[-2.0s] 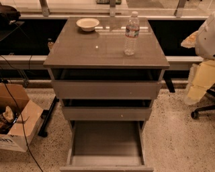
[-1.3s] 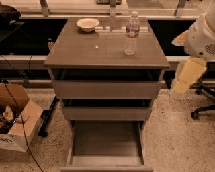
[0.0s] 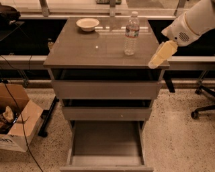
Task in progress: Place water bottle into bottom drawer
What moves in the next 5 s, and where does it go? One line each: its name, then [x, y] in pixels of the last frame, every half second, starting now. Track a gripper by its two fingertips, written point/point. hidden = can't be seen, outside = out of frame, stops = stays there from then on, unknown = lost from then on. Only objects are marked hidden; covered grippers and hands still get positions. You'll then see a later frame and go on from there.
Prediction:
clear plastic water bottle: [132, 35] [132, 35] [132, 35] [132, 35] [132, 35] [132, 35] [130, 34] [129, 34] [136, 39] [143, 52] [145, 79]
robot gripper with yellow fingers: [152, 66]/[162, 32] [148, 65]/[159, 32] [138, 61]/[150, 31] [131, 58]/[142, 30] [124, 54]/[133, 29] [122, 48]/[131, 27] [121, 41]/[128, 25] [123, 38]/[128, 28] [129, 44]/[135, 32] [136, 58]/[142, 44] [138, 84]/[143, 70]

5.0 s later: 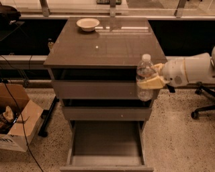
clear plastic water bottle: [145, 79] [144, 96] [142, 102] [139, 109] [137, 122] [136, 127] [136, 133] [131, 133] [126, 135] [124, 136] [123, 137]
robot gripper with yellow fingers: [138, 84]/[143, 70] [137, 99]/[142, 88] [136, 105]/[140, 95] [133, 112]/[137, 102] [131, 124]/[135, 115] [131, 129]/[135, 121] [130, 134]/[135, 127] [125, 134]/[130, 127] [121, 136]/[126, 129] [119, 137]/[125, 130] [119, 138]/[124, 131]

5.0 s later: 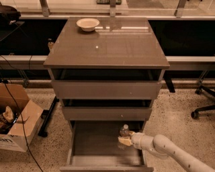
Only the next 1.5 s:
clear plastic water bottle: [123, 137] [122, 140] [120, 142] [119, 144]
robot gripper with yellow fingers: [119, 138]/[124, 131] [117, 141]/[123, 134] [115, 143]/[122, 136] [114, 145]/[121, 138]

